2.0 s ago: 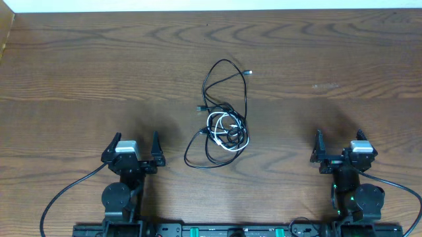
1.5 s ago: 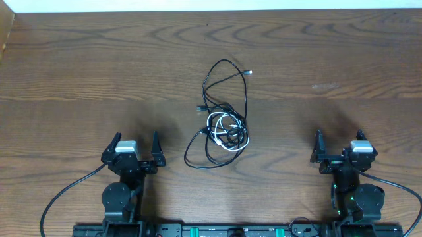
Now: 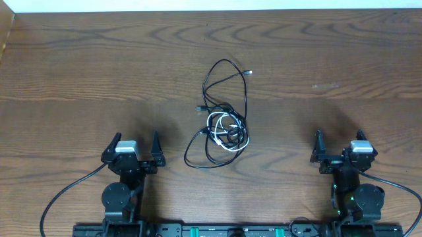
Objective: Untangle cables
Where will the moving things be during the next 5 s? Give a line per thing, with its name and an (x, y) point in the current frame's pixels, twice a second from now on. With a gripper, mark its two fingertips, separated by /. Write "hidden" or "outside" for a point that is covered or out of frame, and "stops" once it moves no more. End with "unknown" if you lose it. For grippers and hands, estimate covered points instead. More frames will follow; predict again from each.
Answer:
robot's left gripper: (122, 134)/(156, 133) (122, 134)/(156, 133) (122, 133)/(157, 133) (129, 123)/(166, 130) (136, 121)/(172, 135) (140, 108)/(174, 118) (155, 97)/(185, 105) (181, 108)/(205, 119) (201, 66)/(216, 102) (209, 33)/(234, 51) (186, 102)/(214, 95)

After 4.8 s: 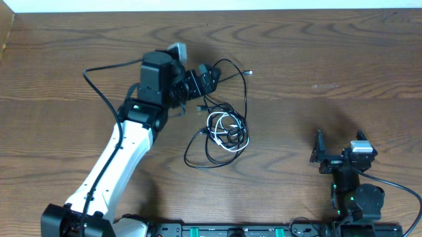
white cable: (227, 129) (227, 129) (227, 129) (227, 129) (227, 129) (227, 129) (229, 129) (228, 125) stops
black cable bundle: (222, 121) (222, 121) (222, 121) (222, 121) (222, 121) (222, 121) (222, 121) (222, 116) (223, 111) stops
robot's left gripper: (192, 84)/(218, 75) (194, 112)/(223, 116) (193, 121)/(218, 124) (198, 115)/(216, 117) (202, 116)/(216, 118) (204, 114)/(217, 115) (209, 118)/(211, 118) (210, 104)/(213, 104) (212, 106)/(218, 107) (214, 107)/(216, 107) (213, 111)/(215, 111)

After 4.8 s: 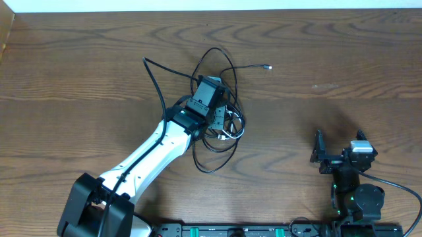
white cable: (228, 122) (228, 123) (227, 123) (226, 116) (221, 102) (224, 105) (226, 106) stops
robot's left gripper: (213, 110)/(214, 110) (213, 116)/(215, 116) (213, 121)/(214, 121) (211, 96)/(213, 96) (210, 88)/(211, 88) (217, 91)/(218, 91) (218, 94)/(219, 94) (220, 90)/(221, 90) (221, 88)/(222, 87) (226, 89)/(228, 89) (229, 92)/(230, 91)
robot's right gripper: (318, 132)/(355, 132) (318, 132)/(355, 132) (318, 132)/(355, 132) (318, 132)/(355, 132) (318, 132)/(355, 132) (307, 134)/(336, 131) (301, 137)/(316, 133) (288, 141)/(299, 141) (258, 131)/(269, 133) (228, 138)/(239, 141) (216, 122)/(229, 131)

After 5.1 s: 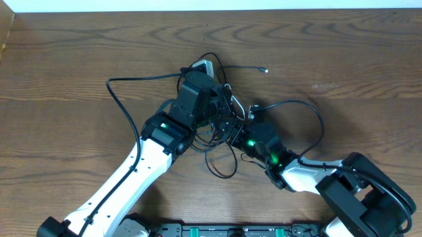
white cable: (228, 103) (225, 101) (223, 98) (220, 101) (215, 107) (211, 107) (210, 108) (214, 107) (224, 106) (230, 106) (230, 107)
black cable bundle: (215, 117) (226, 114) (236, 112) (245, 110) (254, 109) (254, 110) stops
robot's left gripper: (229, 92)/(230, 91) (233, 94)/(234, 93) (191, 105)/(192, 104) (189, 118)/(190, 118) (166, 129)/(167, 129) (136, 141)/(137, 140) (134, 140)/(138, 138) (160, 130)/(168, 125) (180, 123)/(192, 118) (195, 117)/(211, 113) (183, 119)/(200, 112)
robot's right gripper: (215, 121)/(226, 128) (221, 129)/(221, 129) (243, 126)/(243, 126) (260, 124)/(260, 124) (282, 124)/(282, 124) (283, 126)/(283, 126) (283, 126)/(283, 126) (282, 125)/(285, 126) (275, 124)/(292, 127) (270, 123)/(296, 129) (262, 122)/(290, 126)

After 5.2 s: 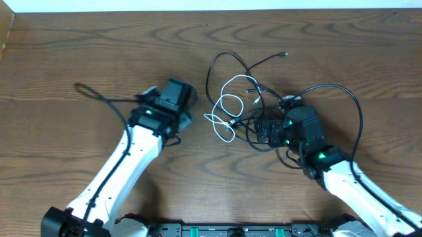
white cable: (229, 107) (229, 108) (229, 108) (229, 106) (233, 102) (234, 100) stops
robot's left gripper: (160, 130)/(180, 115) (143, 137)/(159, 116) (140, 145)/(159, 119) stops
robot's right gripper: (255, 123)/(283, 120) (241, 125)/(265, 107) (229, 130)/(249, 110) (228, 127)/(248, 109) (229, 116)/(252, 98) (223, 108)/(244, 93) (216, 94)/(236, 93) (212, 94)/(227, 96) (217, 93)/(228, 97) (218, 95)/(221, 96) (214, 94)/(214, 94)

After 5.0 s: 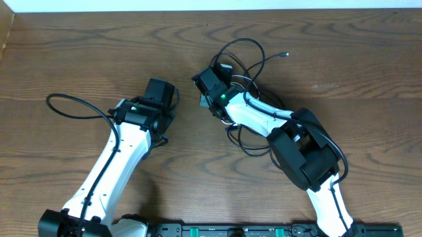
white cable: (234, 98) (231, 92) hidden hidden (240, 92) (239, 91) (238, 90) (240, 86) (261, 78) (282, 70) (340, 12)
robot's right gripper: (214, 94)/(214, 94) (209, 80)/(209, 80) (219, 67)/(219, 67) (253, 68)/(253, 68) (237, 83)/(237, 83) (231, 87)/(242, 89) (235, 88)/(235, 88) (219, 62)/(219, 62) (243, 60)/(243, 60) (284, 56)/(284, 56) (339, 8)/(339, 8)

